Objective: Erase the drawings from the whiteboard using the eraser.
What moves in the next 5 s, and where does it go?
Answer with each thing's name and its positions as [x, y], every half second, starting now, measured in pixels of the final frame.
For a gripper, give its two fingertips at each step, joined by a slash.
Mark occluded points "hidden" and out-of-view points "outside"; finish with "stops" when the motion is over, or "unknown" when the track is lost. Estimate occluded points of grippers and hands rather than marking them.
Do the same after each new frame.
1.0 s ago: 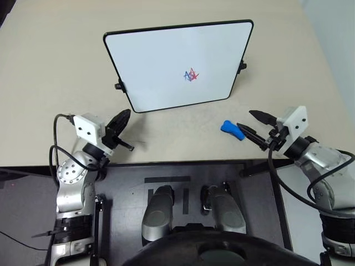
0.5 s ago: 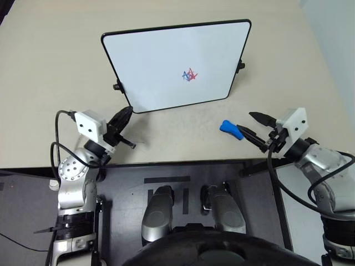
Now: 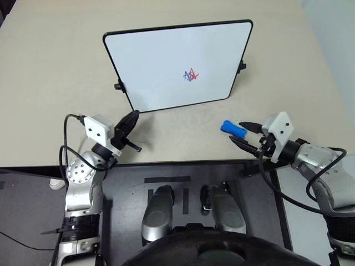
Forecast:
blue bone-shaped eraser: [234, 130] [234, 129] [232, 129] [222, 109] [207, 81] [192, 78] [190, 68] [186, 66] [179, 76] [180, 63] [200, 64]
left gripper: [138, 110]/[139, 113] [143, 111]/[143, 114] [142, 114]/[142, 116] [143, 113]/[143, 115] [145, 110]/[145, 113] [147, 111]/[148, 114] [148, 110]/[149, 112] [149, 109]/[149, 112] [150, 110]/[150, 112] [150, 110]/[151, 112] [150, 113]/[151, 116]
right gripper: [229, 136]/[239, 123] [227, 140]/[236, 127] [228, 134]/[233, 128] [221, 114]/[224, 110] [208, 88]/[210, 83] [192, 83]/[194, 79] [189, 72]/[192, 68] [186, 71]/[187, 67] [178, 81]/[180, 78] [179, 68]/[181, 64] [199, 70]/[201, 67]

